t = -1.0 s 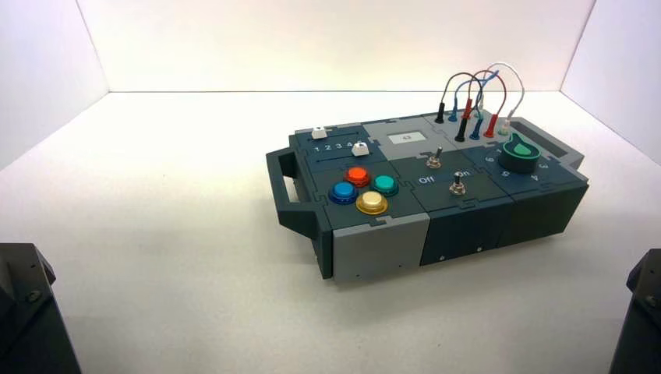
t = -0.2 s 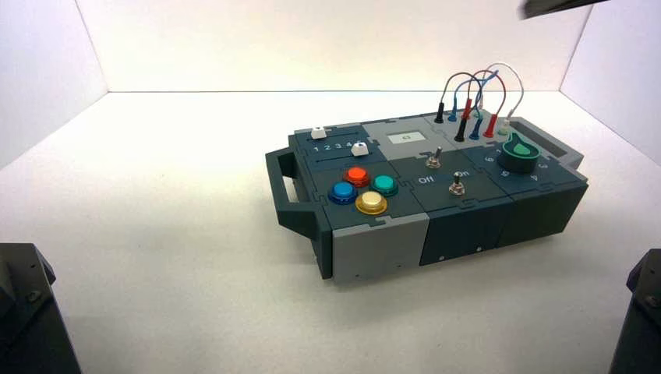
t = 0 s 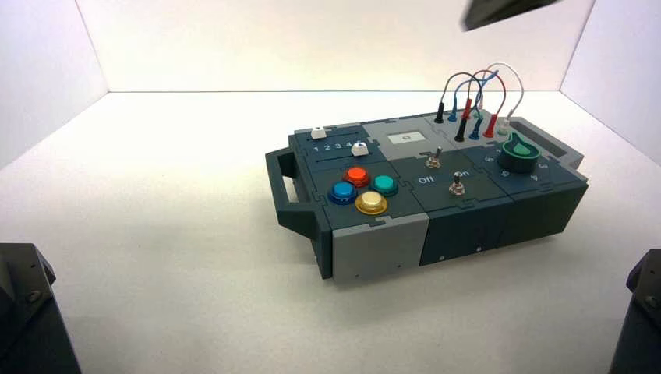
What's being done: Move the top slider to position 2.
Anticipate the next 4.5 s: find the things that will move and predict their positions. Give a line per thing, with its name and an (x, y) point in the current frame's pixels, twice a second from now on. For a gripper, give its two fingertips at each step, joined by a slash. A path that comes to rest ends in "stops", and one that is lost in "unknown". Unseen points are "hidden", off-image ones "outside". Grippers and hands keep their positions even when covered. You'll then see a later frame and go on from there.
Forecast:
black robot gripper: (462, 27)/(465, 30) (370, 62)/(373, 63) (299, 108)/(301, 108) (285, 126)/(287, 126) (297, 127)/(299, 127) (303, 135)/(305, 135) (308, 139)/(310, 139) (308, 139)/(310, 139) (305, 135)/(308, 135) (302, 128)/(305, 128)

